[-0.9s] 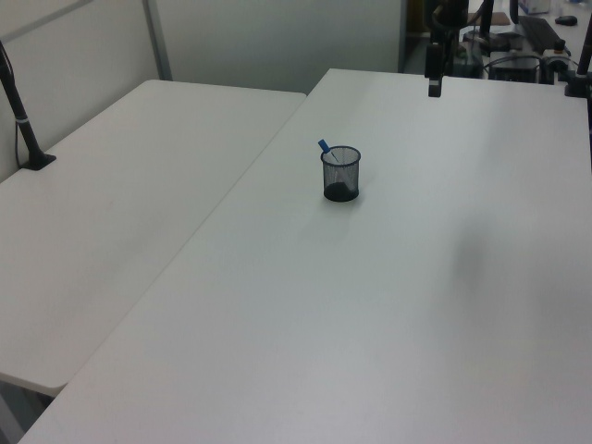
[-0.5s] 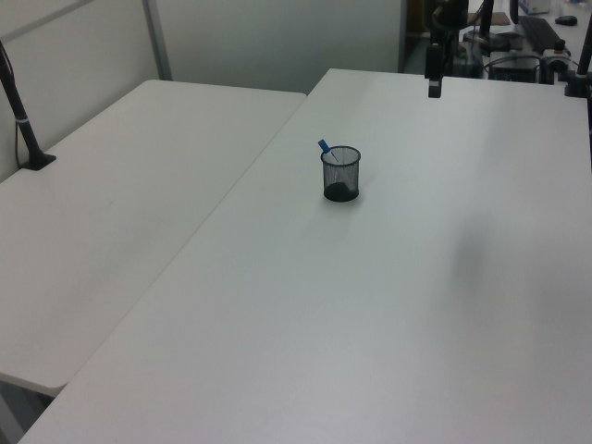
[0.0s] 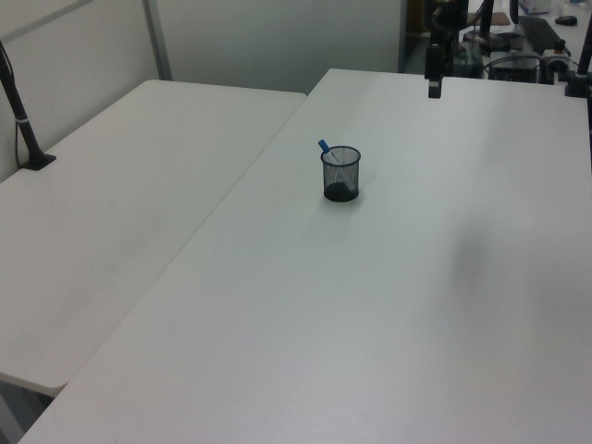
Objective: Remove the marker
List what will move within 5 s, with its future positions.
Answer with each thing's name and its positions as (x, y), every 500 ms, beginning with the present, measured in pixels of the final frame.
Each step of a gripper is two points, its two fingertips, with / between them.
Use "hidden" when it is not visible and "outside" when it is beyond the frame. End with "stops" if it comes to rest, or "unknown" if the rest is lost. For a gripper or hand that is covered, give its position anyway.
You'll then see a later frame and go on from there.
blue and white marker: (338, 166) (338, 166) (338, 166) (338, 166) (338, 166) (338, 166) (339, 166) (334, 157) (336, 162) (339, 163) (340, 138)
gripper: (446, 76)/(435, 96) (425, 77)/(412, 96) (375, 90)/(360, 108) (346, 112)/(332, 131) (333, 124)/(319, 142) (327, 140)/(317, 153) (322, 145)/(318, 150) (317, 129)/(313, 133) (321, 133)/(315, 140) (322, 140)/(319, 143) (324, 113)/(321, 117)

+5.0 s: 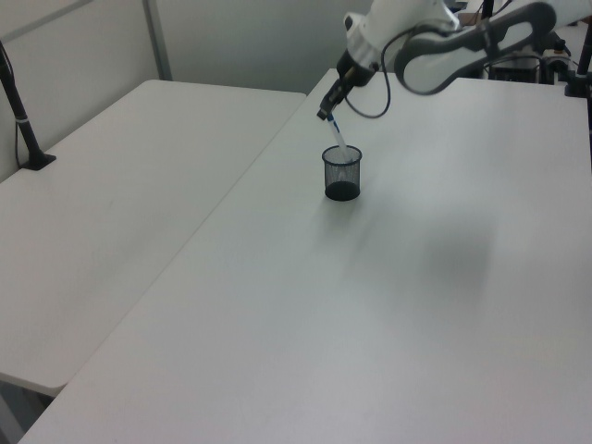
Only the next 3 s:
blue and white marker: (339, 138) (348, 124) (352, 168) (356, 204) (354, 225) stops
gripper: (324, 115)/(321, 118) (330, 98)/(327, 101) (331, 142)/(328, 146) (331, 186)/(329, 191) (334, 190)/(324, 206) (355, 155)/(340, 180) (402, 107)/(387, 131)

